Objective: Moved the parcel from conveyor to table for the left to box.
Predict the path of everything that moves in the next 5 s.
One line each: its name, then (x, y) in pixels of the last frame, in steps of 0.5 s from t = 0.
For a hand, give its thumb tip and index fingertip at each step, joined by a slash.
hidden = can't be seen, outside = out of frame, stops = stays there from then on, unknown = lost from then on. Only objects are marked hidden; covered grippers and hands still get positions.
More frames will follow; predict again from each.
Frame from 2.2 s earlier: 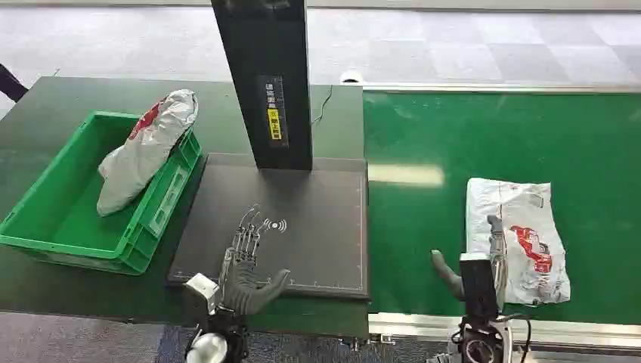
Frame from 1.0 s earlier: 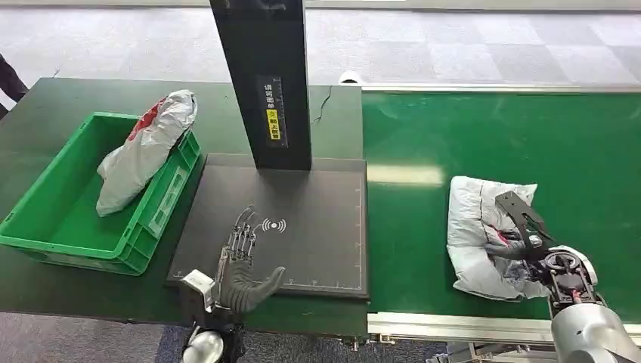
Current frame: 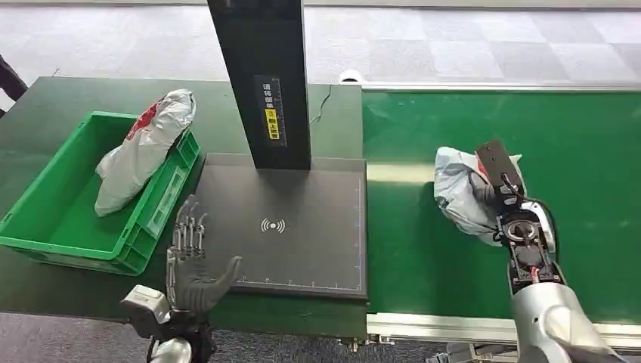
white parcel bag with red print: (476, 194) (334, 189) (268, 204) (288, 217) (298, 257) (299, 254) (301, 253) (301, 254) (302, 260) (304, 266) (306, 273)
left robot hand: (238, 259)/(193, 197) (165, 227)/(84, 166) (137, 212)/(45, 154) (140, 212)/(49, 153) (162, 214)/(79, 152) (243, 224)/(195, 152) (287, 233)/(267, 161) (293, 229)/(304, 181) (298, 225)/(311, 189) (302, 221)/(310, 193) (306, 217)/(309, 198)
right robot hand: (474, 185)/(485, 160) (332, 179)/(349, 151) (261, 187)/(278, 154) (264, 181)/(285, 145) (269, 180)/(290, 131) (307, 169)/(308, 126) (364, 180)/(376, 113) (354, 197)/(396, 120) (358, 201)/(408, 123) (364, 201)/(417, 125) (371, 201)/(426, 127)

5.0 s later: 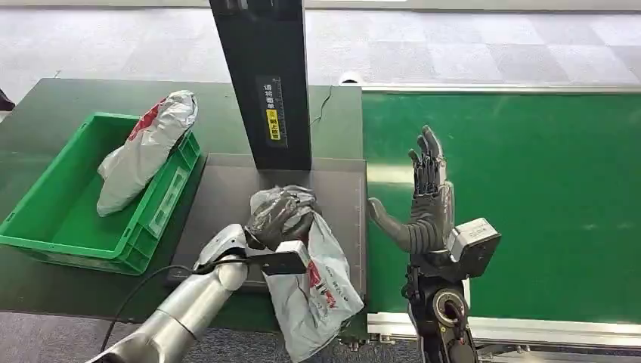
white parcel bag with red print: (306, 273) (201, 200) (163, 169) (141, 148) (120, 127) (112, 136) (111, 149) (112, 158) (112, 166) stops
white parcel bag with black print: hidden hidden hidden hidden hidden hidden hidden hidden (637, 196) (634, 213) (630, 221)
left robot hand: (306, 217)/(309, 198) (155, 124)/(132, 96) (107, 103)/(82, 76) (85, 101)/(64, 76) (63, 99)/(46, 77) (58, 113)/(39, 96) (72, 125)/(48, 105) (94, 134)/(63, 104) (106, 139)/(66, 103) (75, 134)/(14, 100) (249, 258)/(212, 192)
right robot hand: (371, 201)/(426, 127) (374, 208)/(431, 137) (372, 211)/(427, 141) (368, 214)/(421, 142) (364, 216)/(416, 144) (365, 221)/(415, 150) (368, 224)/(418, 154) (372, 225)/(422, 156) (376, 226)/(428, 159) (385, 222)/(442, 161) (378, 241)/(424, 190)

